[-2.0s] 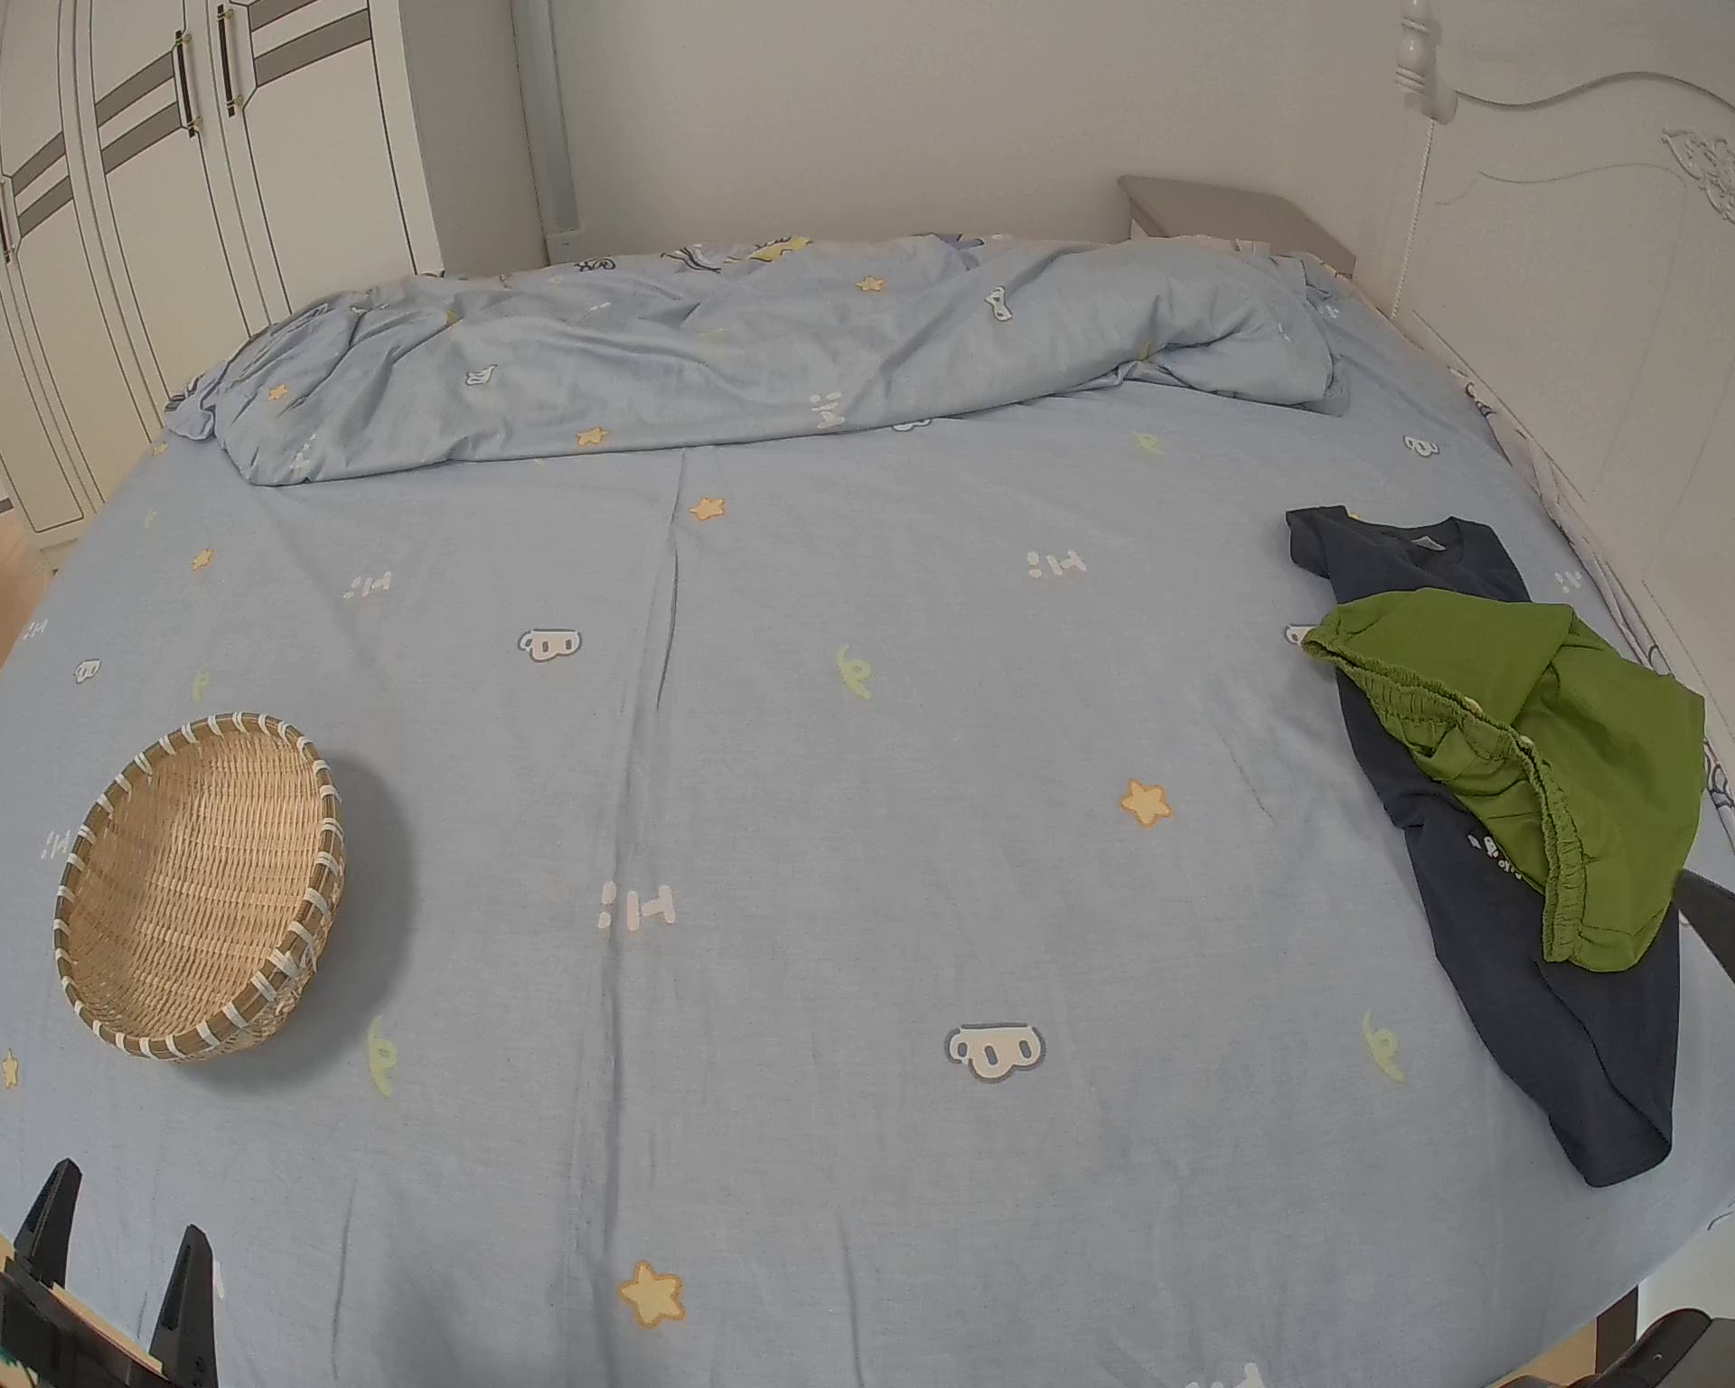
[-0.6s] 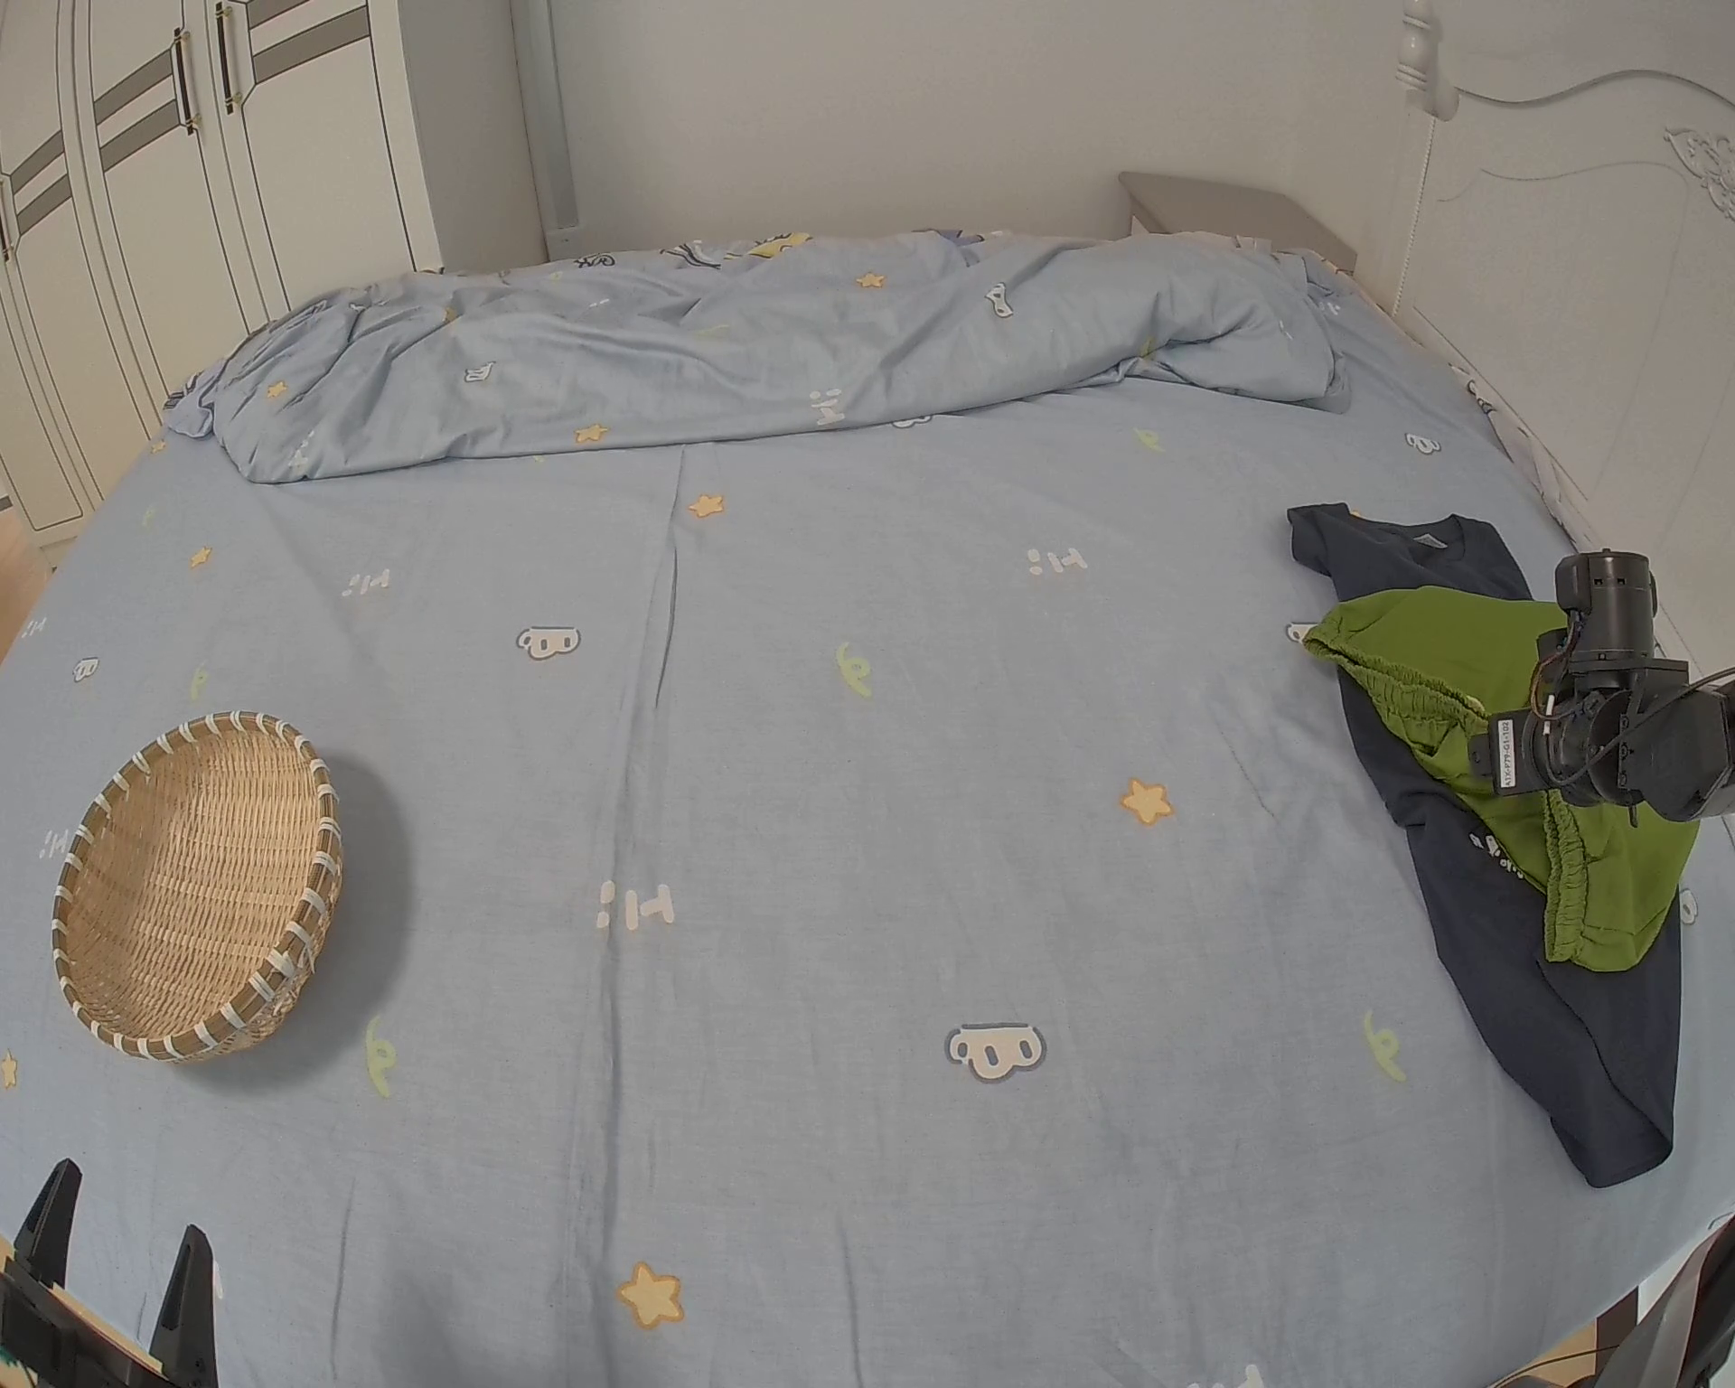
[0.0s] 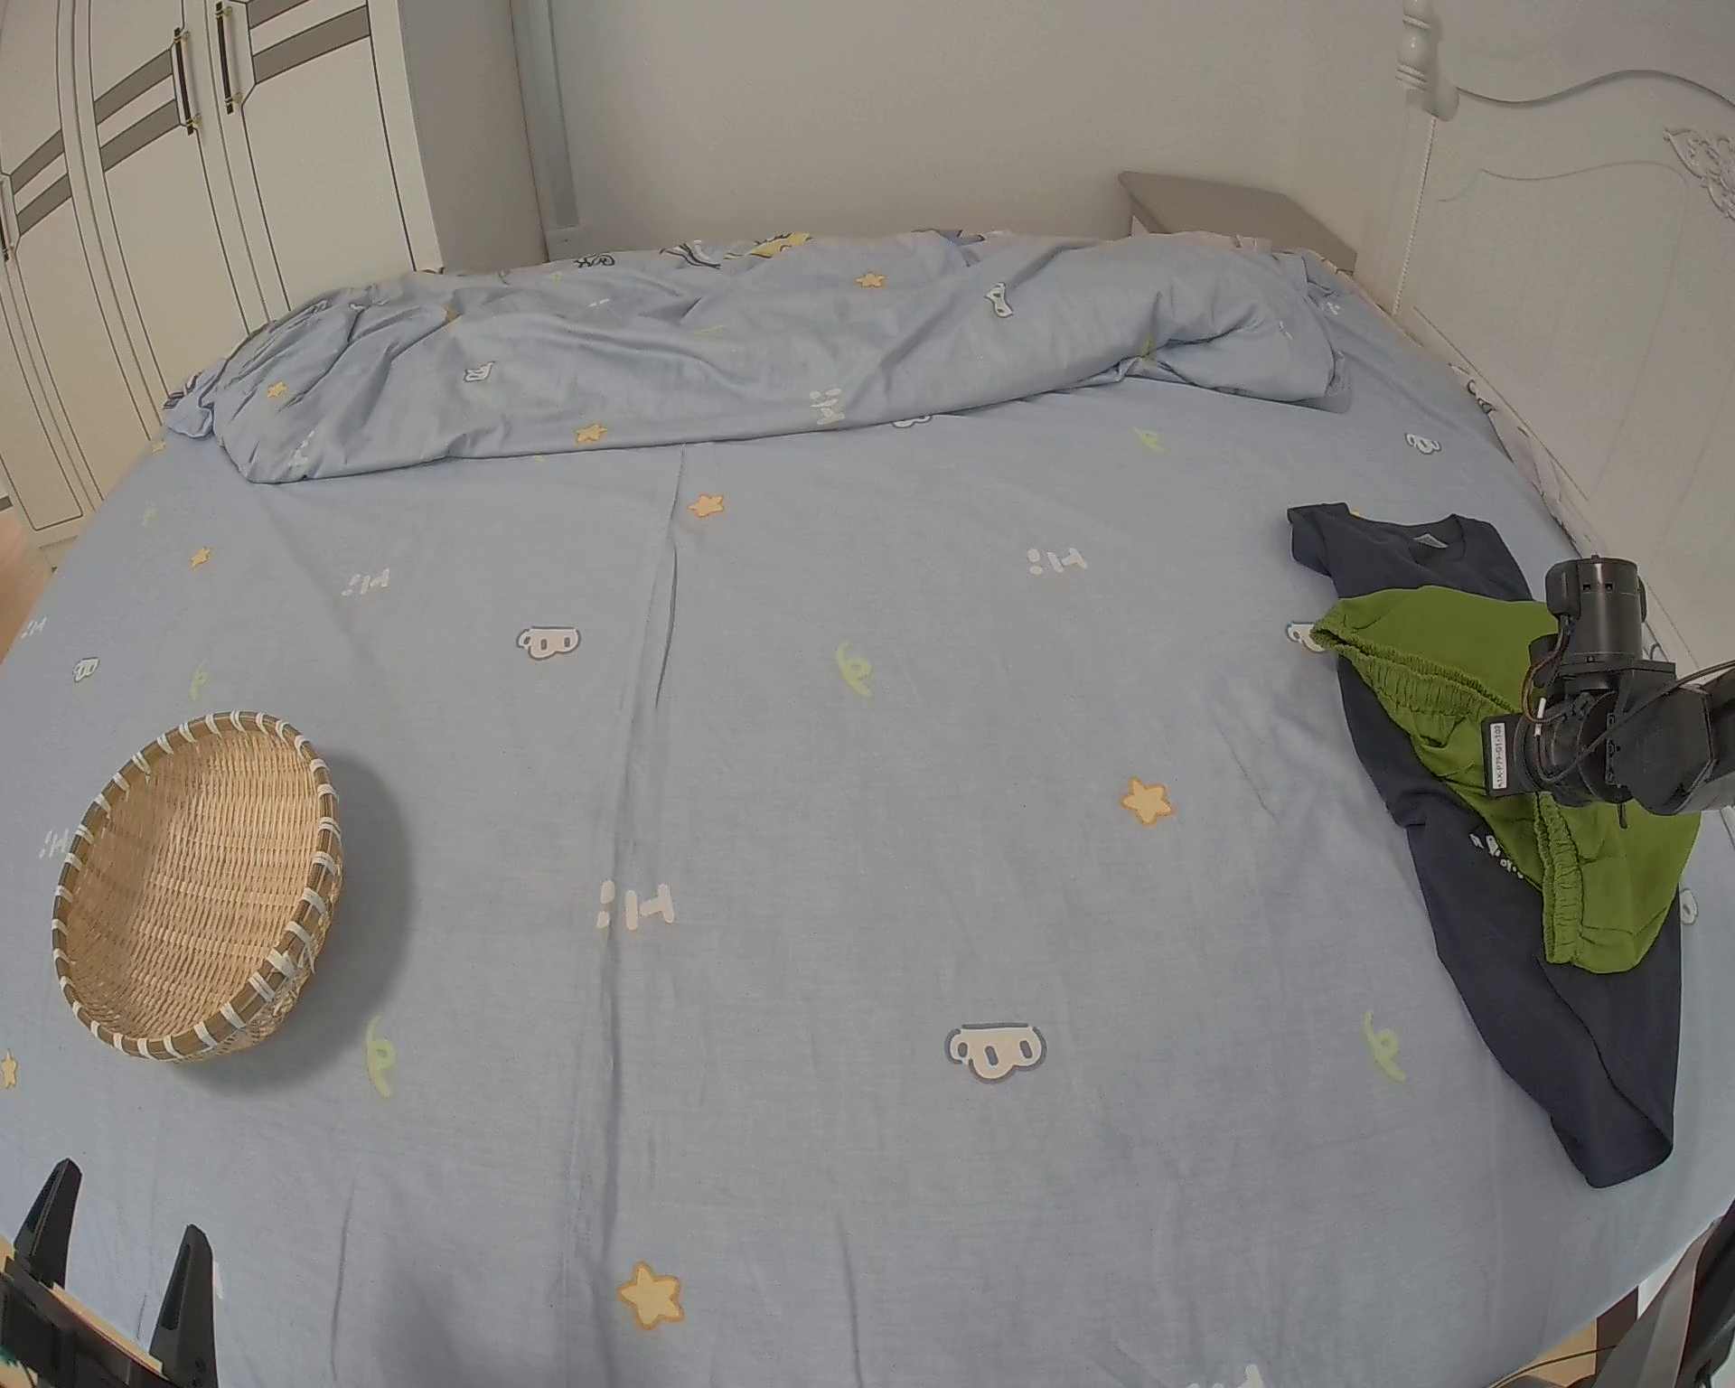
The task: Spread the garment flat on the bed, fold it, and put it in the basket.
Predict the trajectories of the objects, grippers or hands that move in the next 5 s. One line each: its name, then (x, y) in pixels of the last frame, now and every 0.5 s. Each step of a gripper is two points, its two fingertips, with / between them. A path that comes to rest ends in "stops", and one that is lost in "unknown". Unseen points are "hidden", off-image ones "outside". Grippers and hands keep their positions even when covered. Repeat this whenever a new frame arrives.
green shorts: (1548, 745) (1542, 775) (1418, 834) (1214, 913) (1031, 977) (946, 983) stops
robot's left gripper: (74, 1158)/(197, 1226) (74, 1158)/(197, 1226) (74, 1158)/(197, 1226) (74, 1158)/(197, 1226) (74, 1158)/(197, 1226) (74, 1158)/(197, 1226) (74, 1158)/(197, 1226) (74, 1157)/(198, 1227) (59, 1143)/(183, 1215) (37, 1020)/(90, 1099) (348, 1028)/(431, 1037)
robot's right gripper: (1520, 745)/(1529, 744) (1487, 750)/(1496, 752) (1392, 774)/(1402, 775) (1117, 839)/(1131, 836) (691, 841)/(711, 837) (555, 852)/(661, 830) (619, 868)/(823, 829) (1123, 866)/(1251, 869) (1231, 856)/(1342, 874) (1247, 869)/(1357, 888) (1260, 878)/(1369, 898)

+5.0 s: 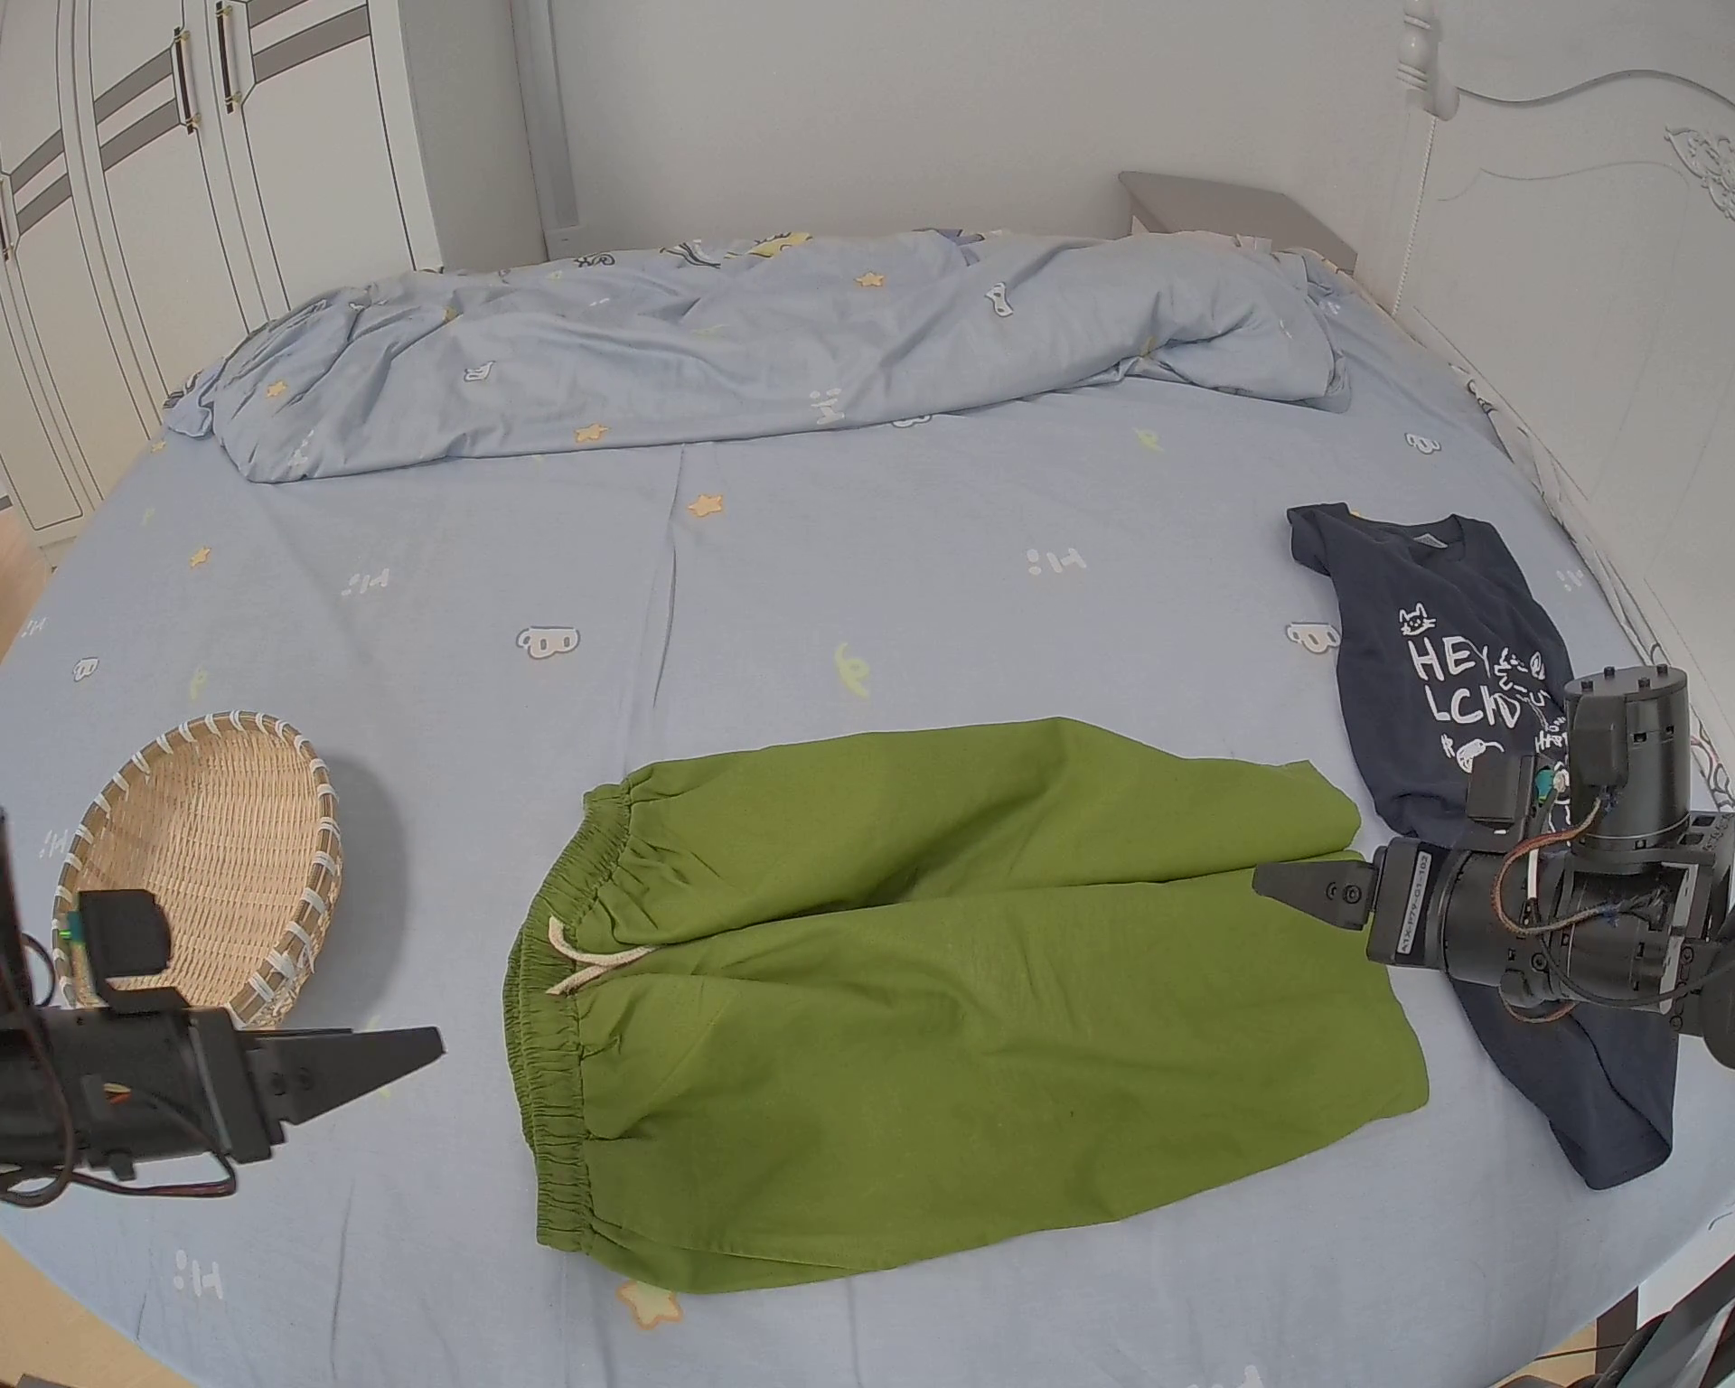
robot's left gripper: (348, 1028)/(431, 1037) (493, 1167)/(574, 1165) (548, 1197)/(632, 1204) (575, 1212)/(621, 1213) (555, 1211)/(563, 1211) (458, 1192)/(465, 1191) (454, 1204)/(460, 1202) (451, 1197)/(457, 1195) stops
robot's right gripper: (1260, 878)/(1369, 898) (1242, 894)/(1353, 910) (1239, 899)/(1350, 914) (1239, 901)/(1351, 916) (1244, 909)/(1355, 922) (1325, 1013)/(1405, 1026) (1315, 1149)/(1385, 1143) (1290, 1167)/(1347, 1166) (1297, 1149)/(1331, 1165) (1317, 1165)/(1320, 1167) (1340, 1147)/(1342, 1149)

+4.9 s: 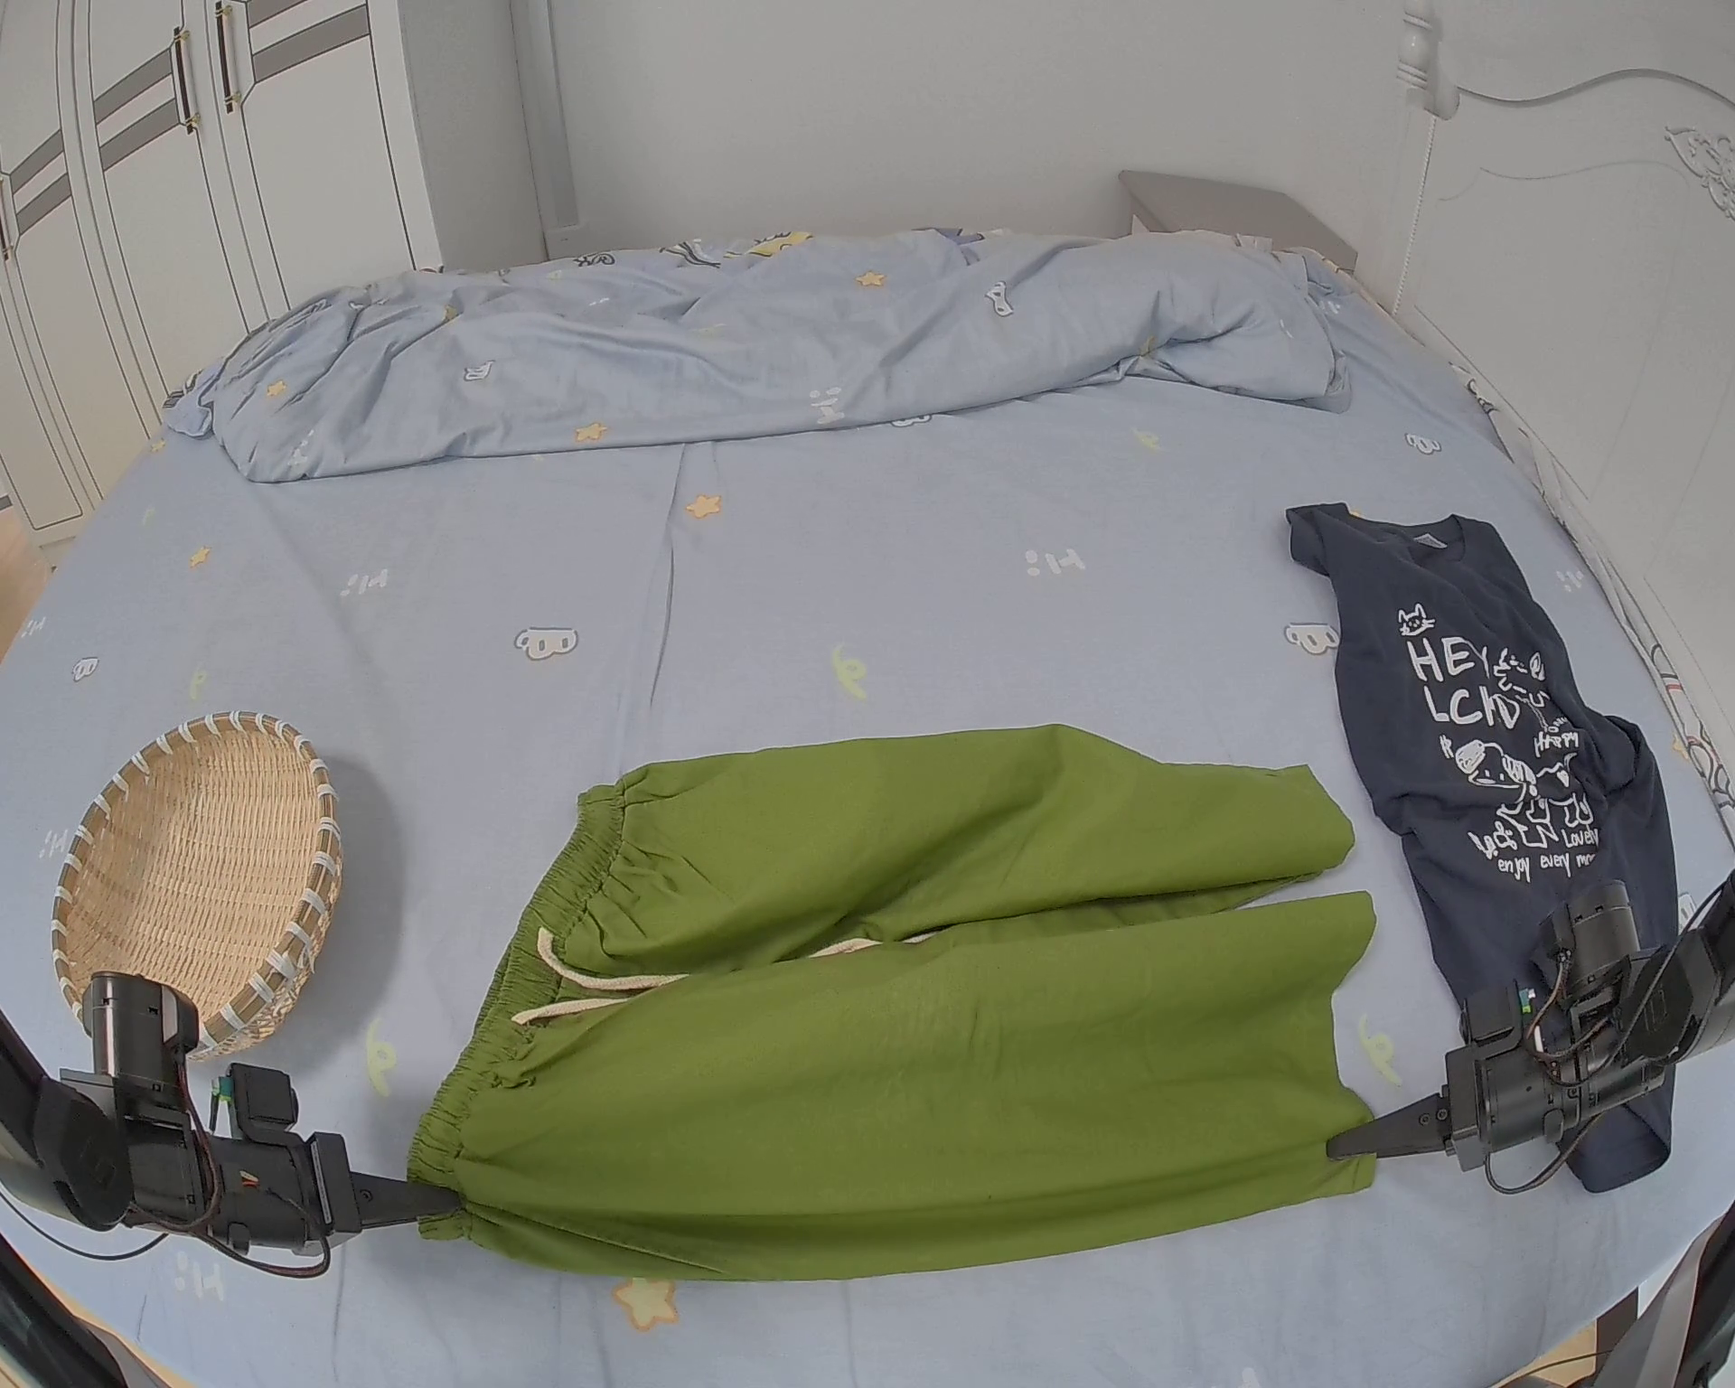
green shorts: (911, 1006) (905, 1017) (892, 1065) (895, 1076) stops
robot's left gripper: (443, 1196)/(450, 1194) (421, 1202)/(427, 1199) (382, 1244)/(389, 1243) (395, 1280)/(402, 1278) (407, 1322)/(415, 1322) (388, 1327)/(455, 1325) (356, 1256)/(432, 1247) (364, 914)/(436, 842) (479, 855)/(554, 778) (525, 840)/(600, 770) (550, 850)/(627, 784)
robot's right gripper: (1334, 1149)/(1337, 1151) (1346, 1161)/(1351, 1161) (1339, 1253)/(1345, 1251) (1351, 1262)/(1357, 1260) (1342, 1282)/(1349, 1280) (1323, 1291)/(1363, 1281) (1317, 1241)/(1402, 1222) (1350, 913)/(1431, 921) (1329, 819)/(1410, 836) (1312, 802)/(1394, 818) (1313, 802)/(1395, 819)

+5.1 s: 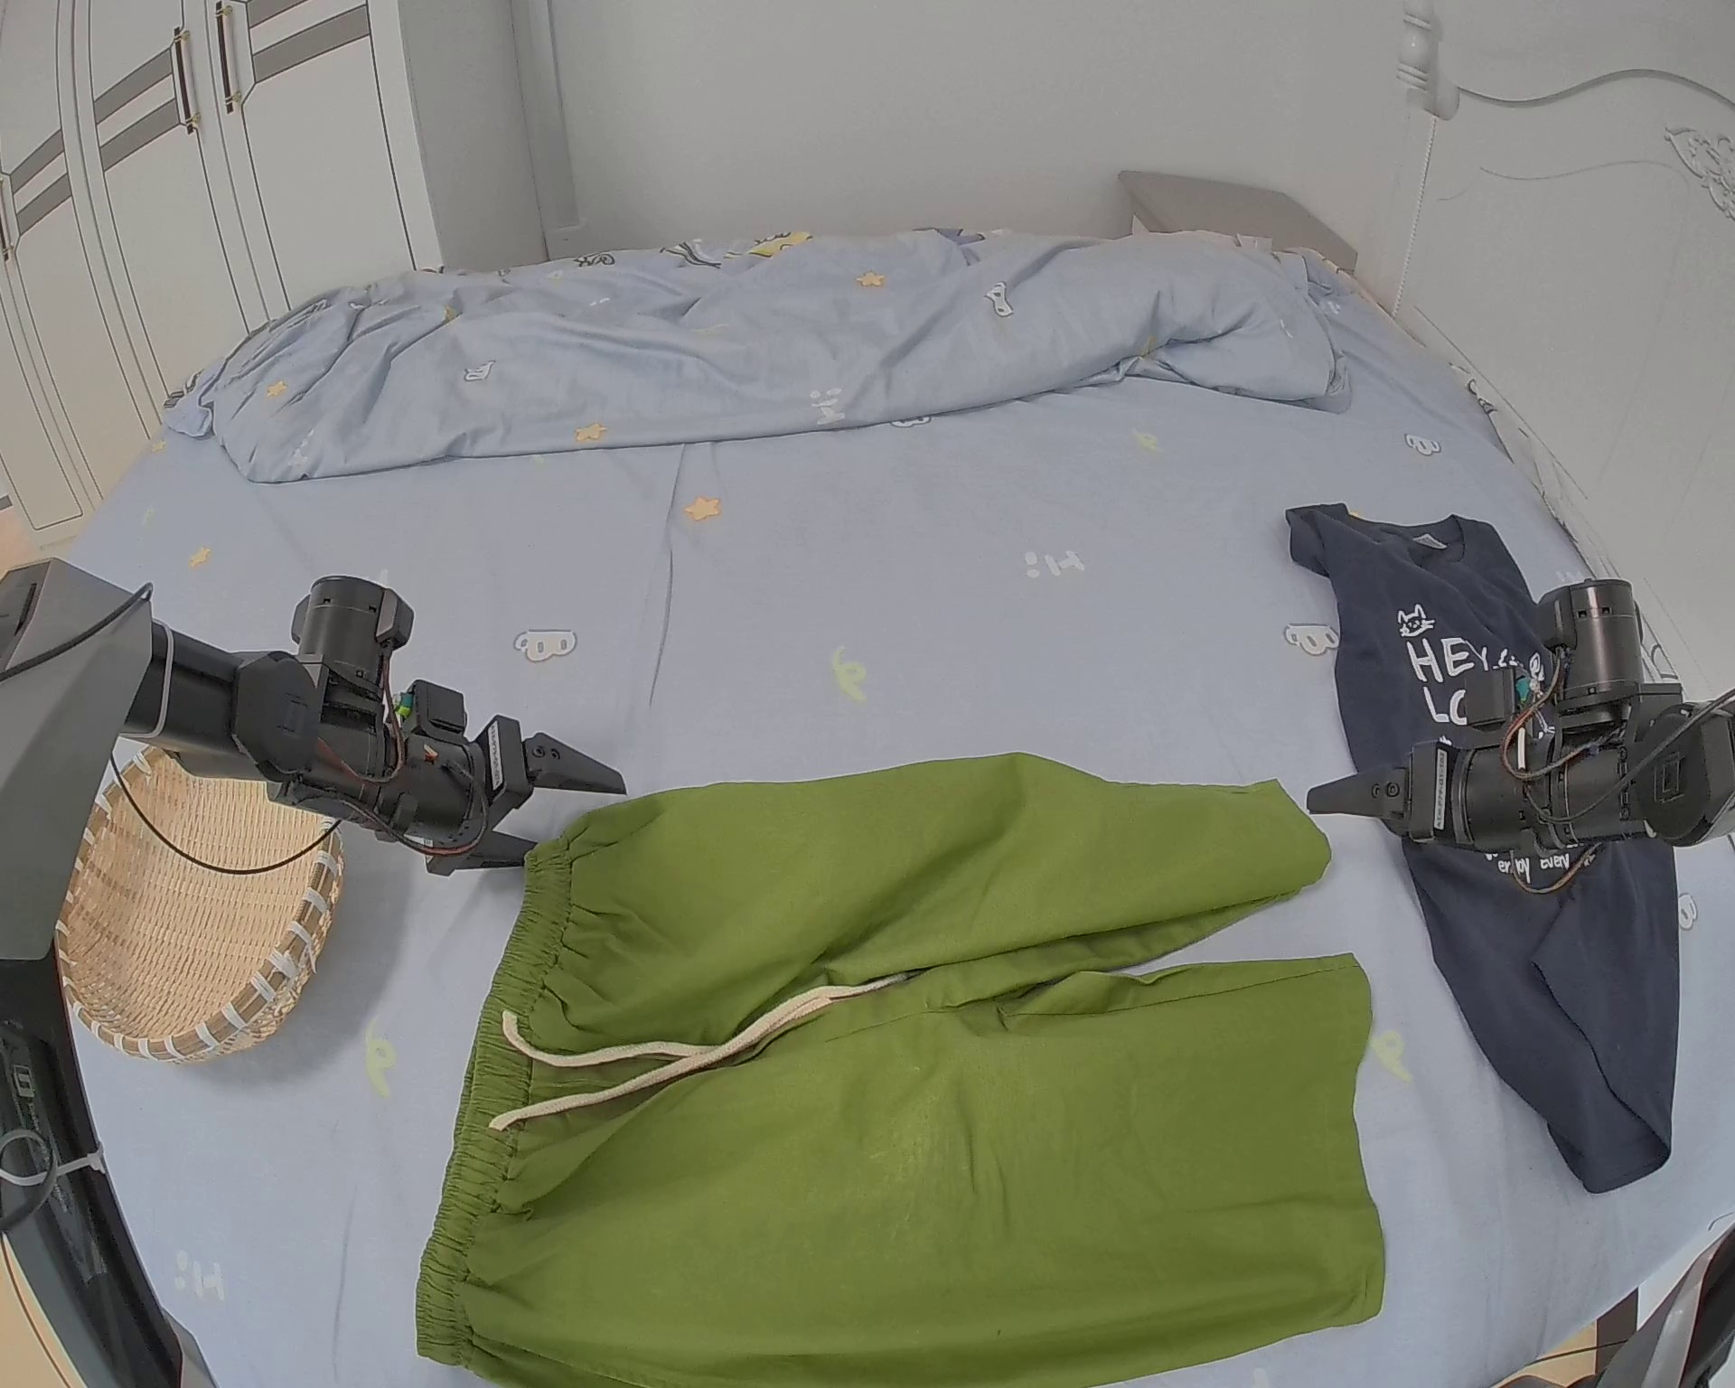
robot's left gripper: (553, 850)/(625, 790) (572, 805)/(577, 801) (512, 765)/(517, 762) (493, 764)/(497, 762) (512, 782)/(517, 779) (533, 804)/(538, 802) (527, 807)/(532, 805) (517, 827)/(523, 826) (517, 853)/(522, 852) stops
robot's right gripper: (1313, 802)/(1395, 819) (1313, 803)/(1394, 820) (1317, 800)/(1398, 818) (1321, 760)/(1400, 784) (1266, 653)/(1337, 689) (1137, 708)/(1208, 737) (1145, 834)/(1220, 853) (1187, 912)/(1259, 910) (1216, 1016)/(1286, 997) (1246, 789)/(1313, 816) (1222, 837)/(1292, 869)

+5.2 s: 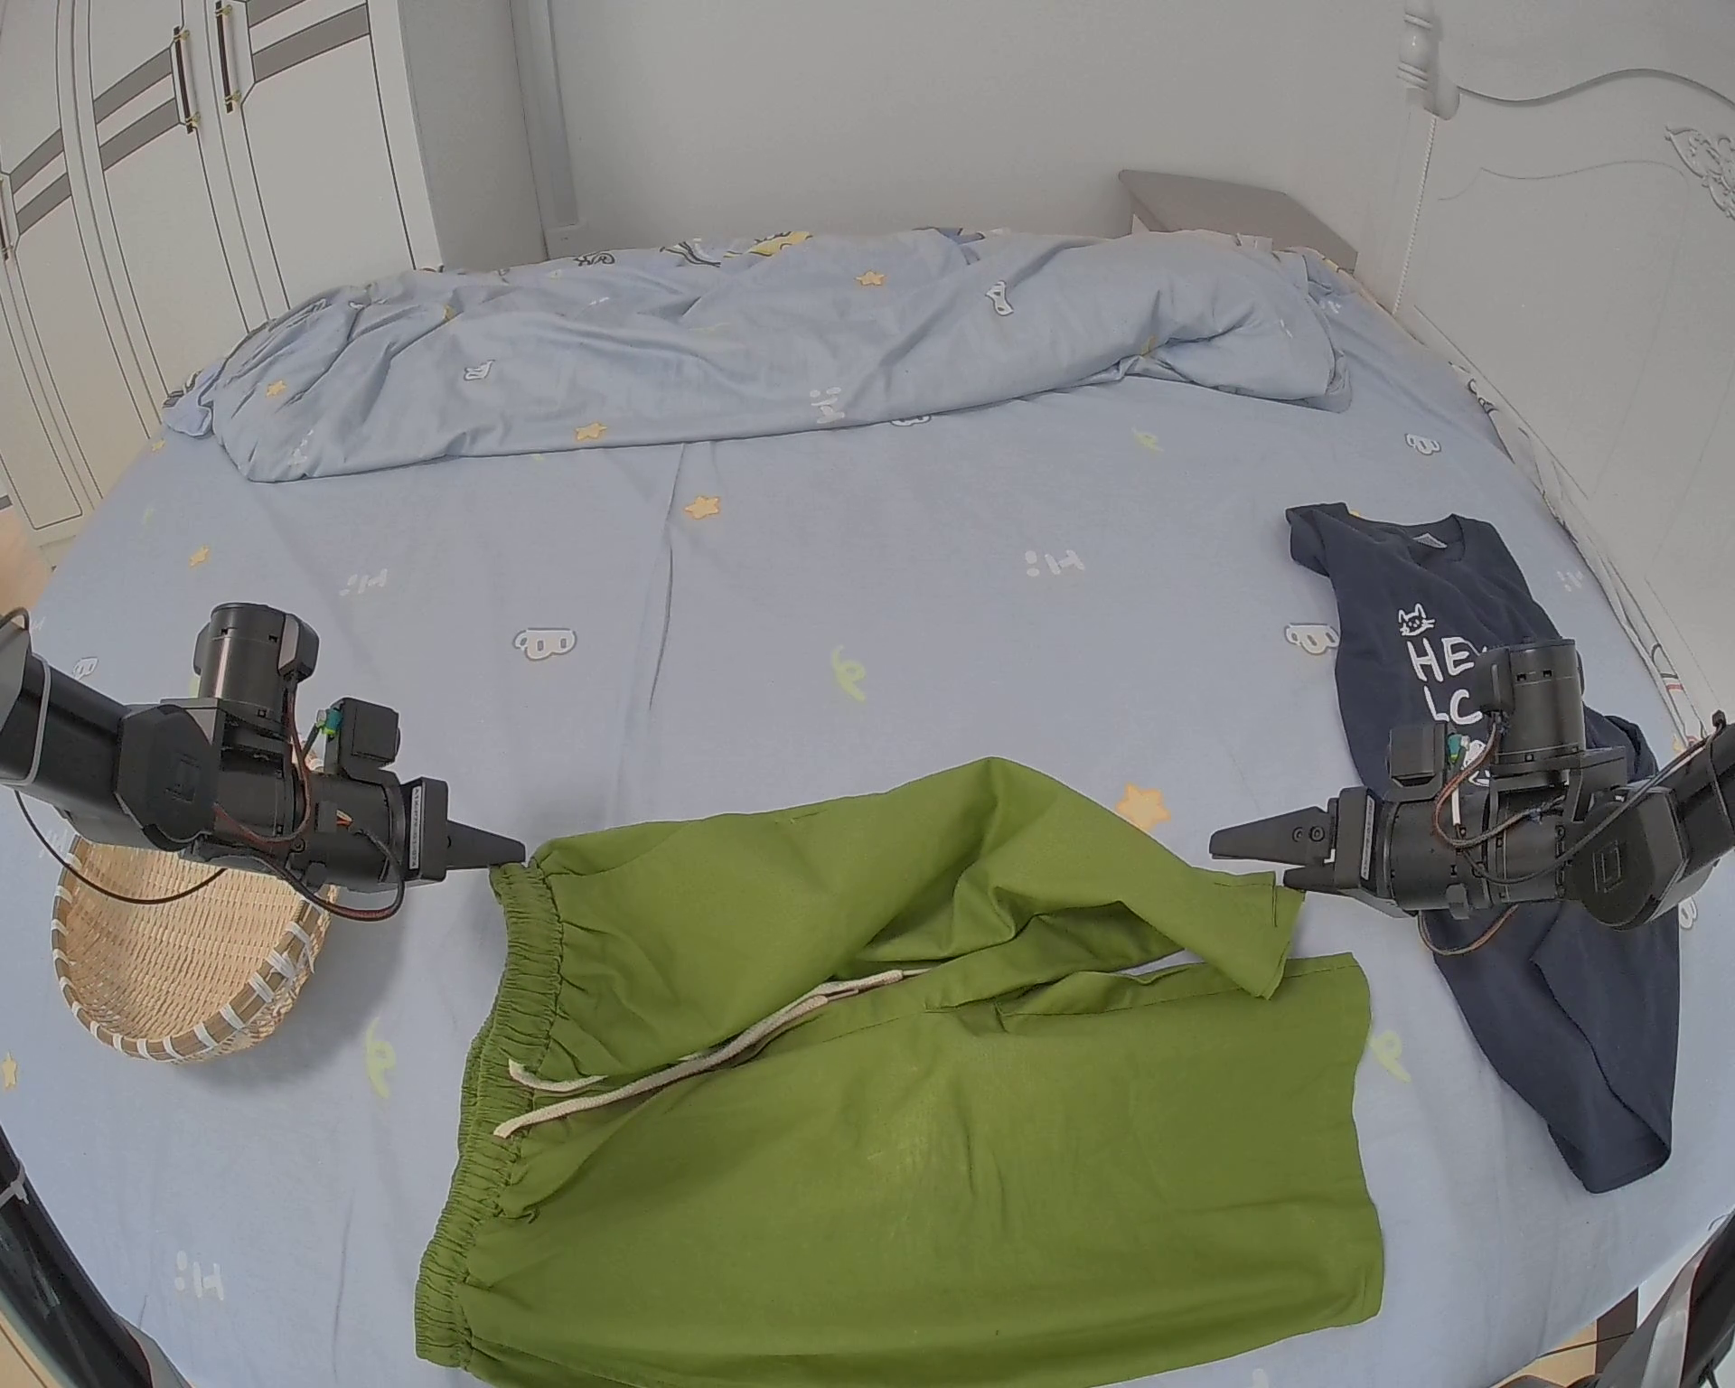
green shorts: (892, 1092) (892, 1092) (892, 1092) (892, 1085) (892, 1078) (895, 1055) (903, 1009) stops
robot's left gripper: (515, 849)/(520, 848) (516, 850)/(521, 849) (516, 849)/(521, 848) (515, 850)/(520, 849) (505, 841)/(510, 840) (492, 795)/(497, 794) (477, 726)/(482, 725) (468, 711)/(473, 710) (475, 724)/(479, 723) (478, 736)/(482, 735) (465, 894)/(469, 892)
robot's right gripper: (1216, 846)/(1286, 878) (1195, 872)/(1268, 902) (1196, 870)/(1262, 904) (1233, 884)/(1238, 887) (1260, 828)/(1265, 830) (1262, 741)/(1267, 744) (1247, 607)/(1253, 608) (1203, 595)/(1209, 596) (1189, 592)/(1196, 592) (1172, 598)/(1267, 605) (1232, 701)/(1327, 732)

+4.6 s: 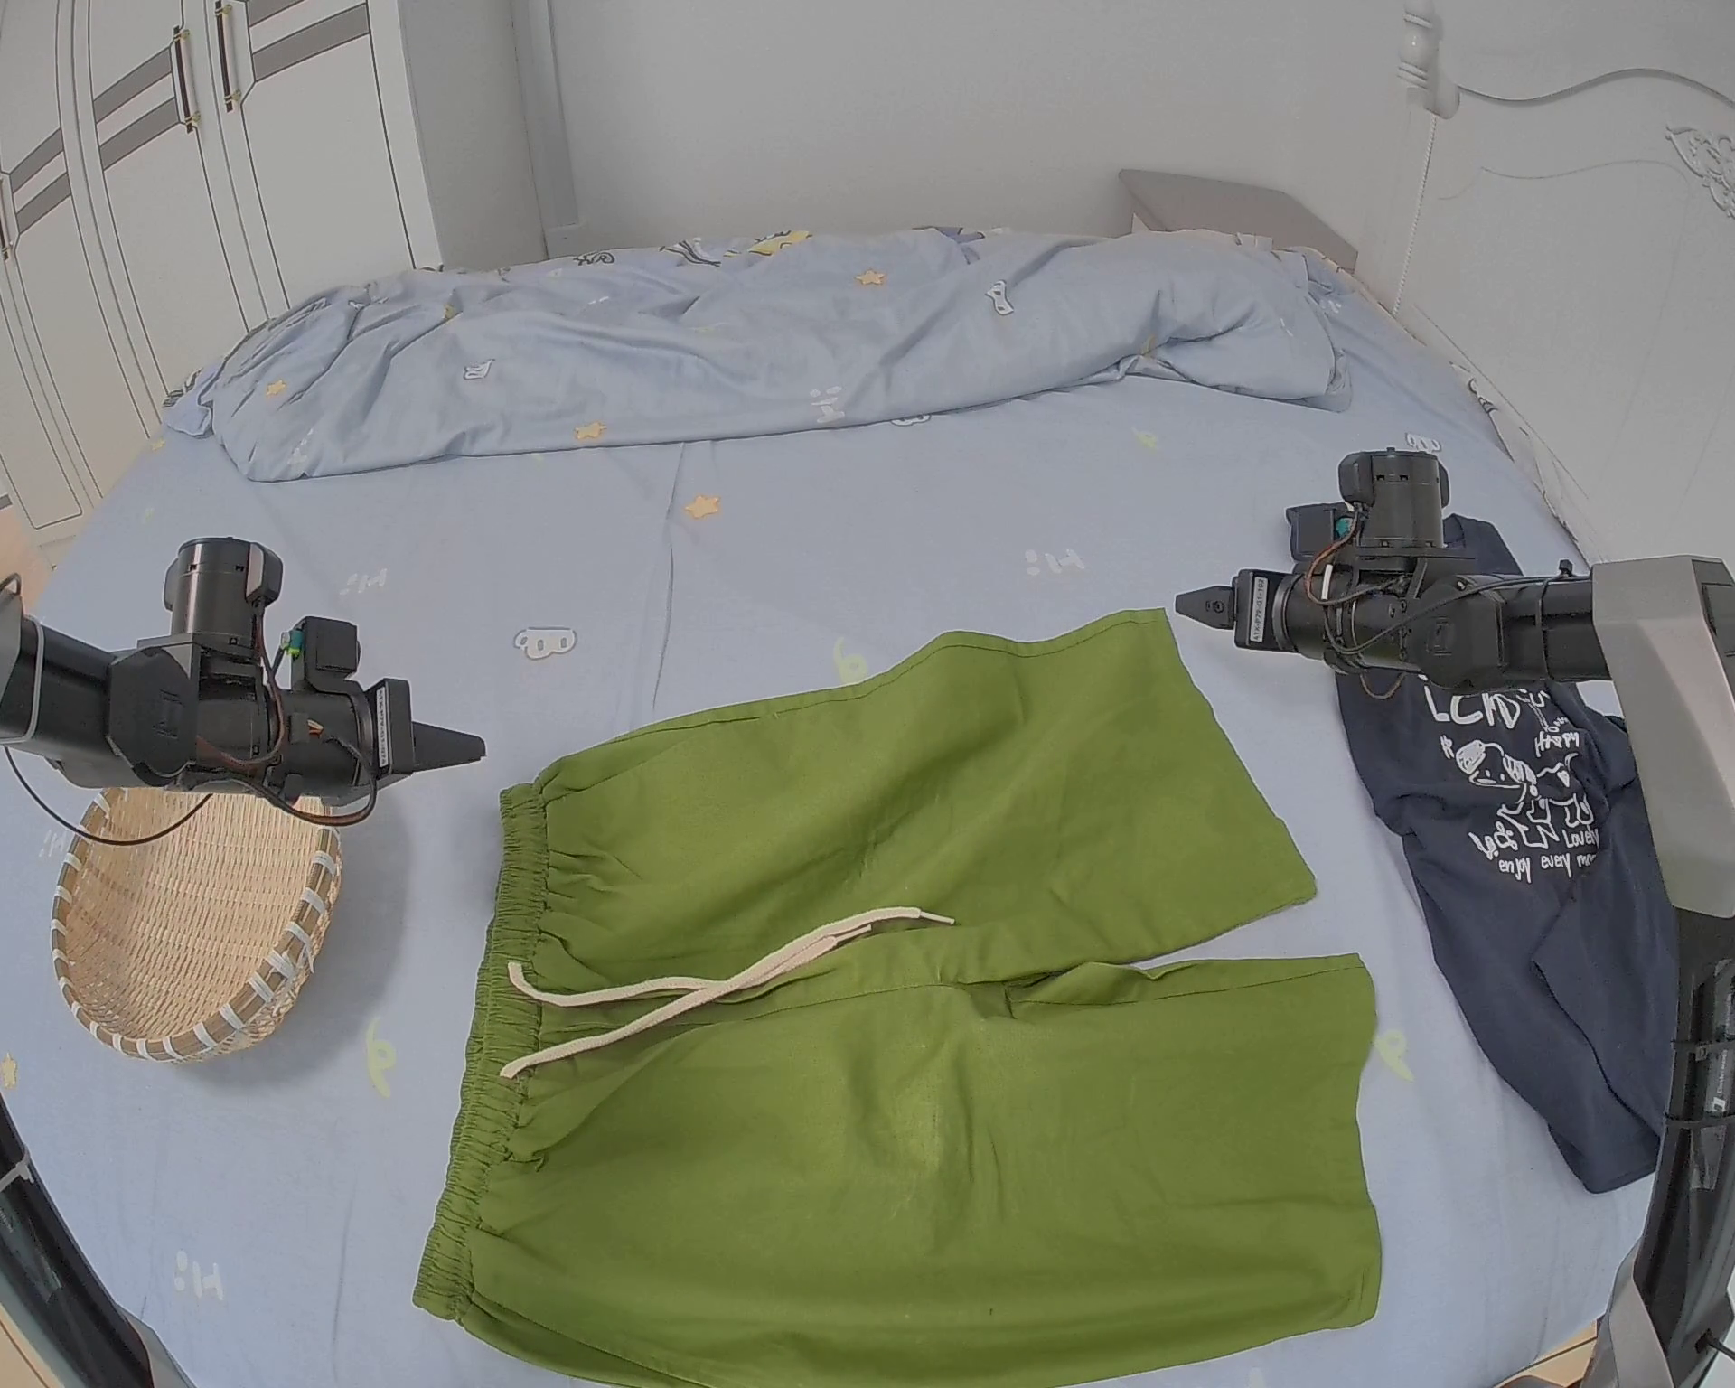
robot's left gripper: (476, 745)/(480, 744) (464, 952)/(468, 950) (428, 1153)/(432, 1152) (383, 1199)/(460, 1181) (447, 1265)/(525, 1255) (460, 1267)/(531, 1253) (469, 1250)/(476, 1248) (440, 1243)/(447, 1240) (445, 1252)/(452, 1249) stops
robot's right gripper: (1183, 605)/(1279, 614) (1241, 740)/(1335, 776) (1273, 856)/(1360, 895) (1285, 852)/(1371, 892) (1284, 858)/(1370, 898) (1284, 859)/(1371, 898) (1286, 863)/(1372, 902) (1312, 1021)/(1401, 1033) (1304, 1251)/(1383, 1231) (1279, 1334)/(1348, 1306) (1277, 1338)/(1330, 1319)

